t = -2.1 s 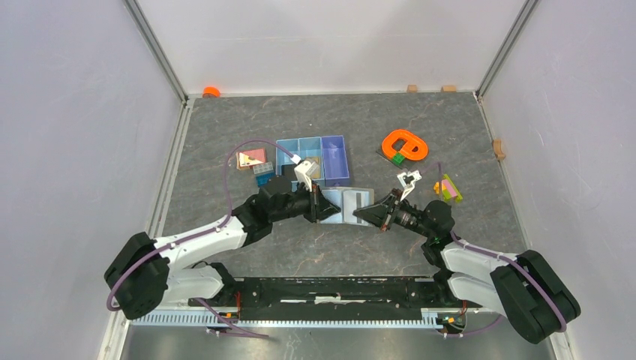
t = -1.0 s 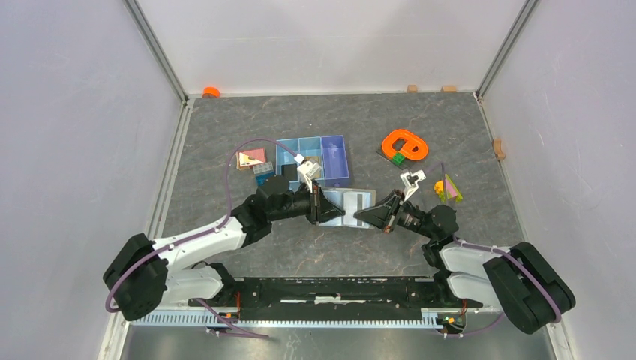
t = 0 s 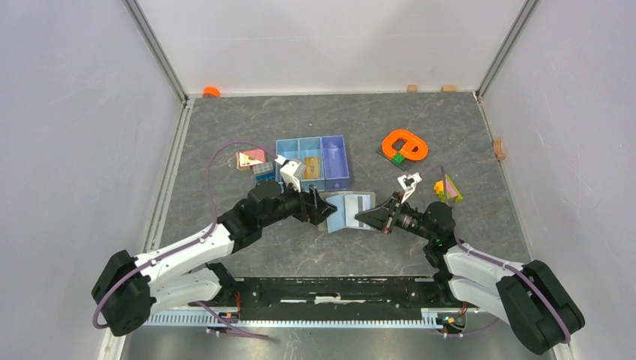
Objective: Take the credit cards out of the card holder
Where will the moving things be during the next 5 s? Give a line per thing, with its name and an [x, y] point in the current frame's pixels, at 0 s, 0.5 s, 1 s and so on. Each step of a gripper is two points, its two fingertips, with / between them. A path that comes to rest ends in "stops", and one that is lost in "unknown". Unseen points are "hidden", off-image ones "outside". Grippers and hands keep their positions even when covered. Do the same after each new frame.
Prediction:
grey card holder with light blue sleeves: [350, 211] [349, 211] [344, 206] [338, 200] [340, 200] [340, 201] [342, 205] [346, 209] [348, 211] [352, 208] [352, 207]
white credit card with magnetic stripe: [358, 211] [358, 211] [352, 206] [346, 200] [347, 199] [347, 200] [349, 205] [346, 209] [341, 211] stops
robot's left gripper: [318, 199]/[335, 207] [333, 211]/[333, 211] [328, 205]/[328, 205] [328, 203]/[328, 203] [329, 204]/[329, 204] [330, 206]/[330, 206] [330, 207]/[330, 207] [333, 212]/[333, 212] [337, 214]/[337, 214] [333, 207]/[338, 209] [326, 202]/[338, 209]

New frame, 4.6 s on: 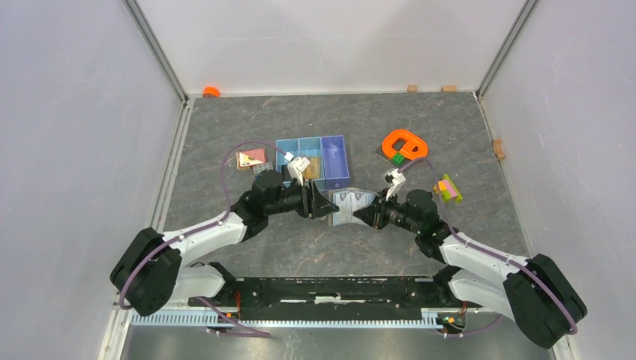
grey card holder with light blue sleeves: [354, 207] [351, 207] [350, 207] [350, 207] [350, 208] [347, 203] [341, 202] [345, 202] [348, 203] [352, 207] [355, 210]
white patterned credit card: [363, 207] [361, 207] [359, 207] [359, 207] [358, 208] [355, 203] [349, 201] [354, 201] [359, 202] [363, 206] [367, 209]
robot's left gripper: [330, 205]/[338, 208] [326, 201]/[338, 208] [329, 205]/[341, 213] [332, 206]/[339, 211] [334, 208]/[334, 208] [331, 205]/[331, 205] [326, 203]/[326, 203] [330, 204]/[330, 204] [335, 205]/[335, 205] [340, 209]/[340, 209] [342, 210]/[342, 210]
robot's right gripper: [354, 212]/[356, 211] [353, 212]/[354, 211] [351, 212]/[352, 211] [351, 213]/[352, 212] [351, 213]/[353, 212] [360, 203]/[368, 200] [368, 198]/[379, 192] [352, 213]/[356, 208] [351, 215]/[354, 210] stops

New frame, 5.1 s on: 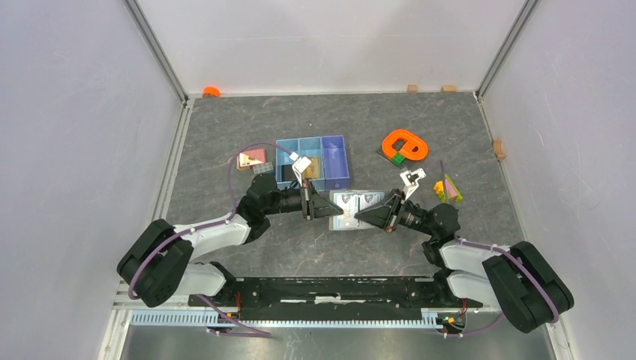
grey card holder with light blue sleeves: [356, 210] [353, 205] [354, 208] [343, 202] [329, 193] [313, 184] [281, 174] [273, 172] stops
white credit card with magnetic stripe: [345, 210] [356, 204] [348, 208] [351, 202] [356, 193] [357, 183] [339, 164] [335, 165] [336, 168] [339, 168] hidden
white patterned credit card: [368, 209] [369, 204] [366, 207] [354, 200] [340, 190] [323, 180] [290, 168] [281, 167] stops
blue three-compartment tray: [312, 163] [312, 163] [312, 163] [312, 163] [312, 163] [312, 163] [312, 164] [312, 164] [312, 164] [316, 167] [331, 173]
gold credit card: [311, 167] [311, 167] [311, 167] [311, 167] [311, 167] [311, 167] [311, 167] [311, 167] [311, 167] [315, 169] [330, 177]
black credit card: [288, 173] [288, 173] [288, 173] [288, 173] [288, 173] [288, 173] hidden [289, 175] [289, 175] [293, 178] [307, 185]
robot's left gripper: [342, 210]/[342, 210] [338, 206]/[338, 206] [341, 209]/[341, 209] [345, 212]/[345, 212] [333, 201]/[333, 201] [299, 186]/[299, 186] [268, 183]/[268, 183] stops
robot's right gripper: [356, 213]/[356, 213] [361, 208]/[361, 208] [356, 215]/[356, 213] [355, 217]/[355, 216] [360, 209]/[360, 209] [365, 187]/[365, 187] [343, 167]/[343, 167] [332, 158]/[337, 158] [318, 152]/[332, 150] [326, 160]/[326, 160] [348, 170]/[348, 170]

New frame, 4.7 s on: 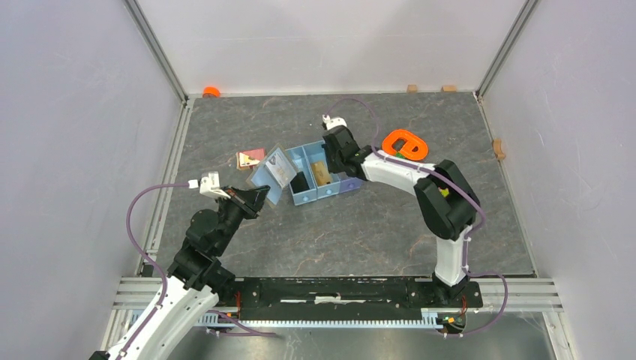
grey card holder with light blue sleeves: [272, 174] [272, 174] [272, 174] [272, 174] [271, 174] [271, 173] [282, 174] [294, 176] [318, 187] [329, 193] [336, 196]
white patterned credit card: [280, 169] [280, 169] [280, 169] [280, 169] [279, 169] [279, 168] [291, 169] [303, 171] [328, 183] [340, 190] [346, 193]
blue three-compartment tray: [322, 171] [338, 175] [355, 180] [348, 178] [327, 172] [324, 172] stops
gold credit card: [321, 173] [338, 181] [354, 189] [347, 188] [326, 183] [321, 181] [322, 181] [323, 180] hidden [321, 180] [321, 180]
black credit card: [299, 182] [315, 187] [330, 192] [323, 191] [302, 186] [299, 184] hidden hidden [299, 183] stops
robot's left gripper: [267, 185]/[267, 185] [267, 185]/[267, 185] [267, 185]/[267, 185] [267, 185]/[267, 185] [266, 185]/[266, 185] [266, 185]/[266, 185] [267, 185]/[267, 185] [283, 186]/[283, 186] [308, 194]/[308, 194] [318, 198]/[318, 198] [322, 200]/[322, 200]
robot's right gripper: [334, 163]/[334, 163] [355, 171]/[355, 171] [374, 176]/[374, 176] [370, 178]/[370, 178] [342, 166]/[342, 166] [336, 166]/[338, 166] [326, 158]/[342, 156] [345, 164]/[372, 157] [353, 196]/[375, 186] [352, 203]/[364, 190] [351, 203]/[358, 193]

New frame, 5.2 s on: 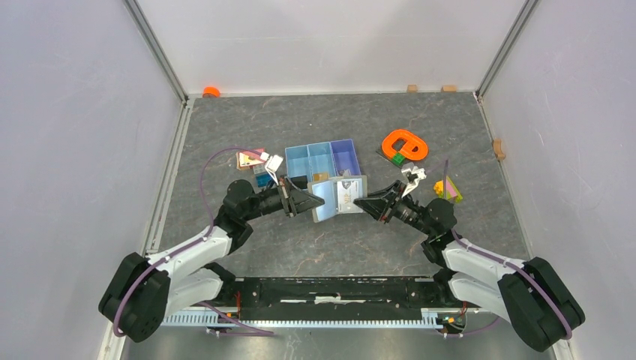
robot's left gripper: [324, 200]/[324, 200] [306, 191]/[315, 191] [311, 194]/[318, 198] [332, 207]/[334, 208] stops
robot's right gripper: [355, 199]/[356, 197] [359, 198]/[359, 198] [363, 198]/[363, 198] [357, 199]/[357, 199] [352, 203]/[352, 203] [349, 206]/[349, 206] [346, 209]/[346, 209] [344, 209]/[345, 209] stops

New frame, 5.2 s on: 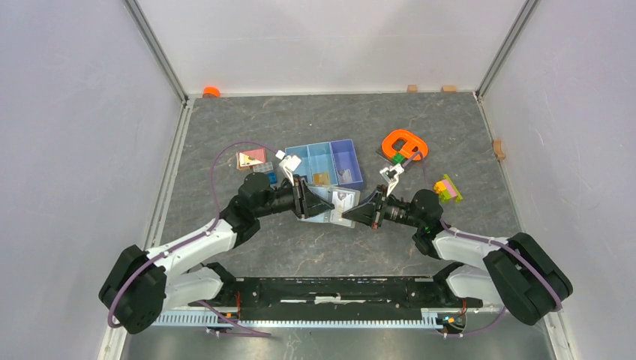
robot's right gripper: [343, 213]/[343, 213] [344, 213]/[344, 213] [344, 215]/[344, 214] [351, 207]/[351, 206] [355, 204]/[356, 203] [349, 211]/[350, 207] [353, 206]/[353, 206] [359, 205]/[359, 205] [360, 204]/[360, 204] [355, 206]/[355, 205] [349, 210]/[349, 209]

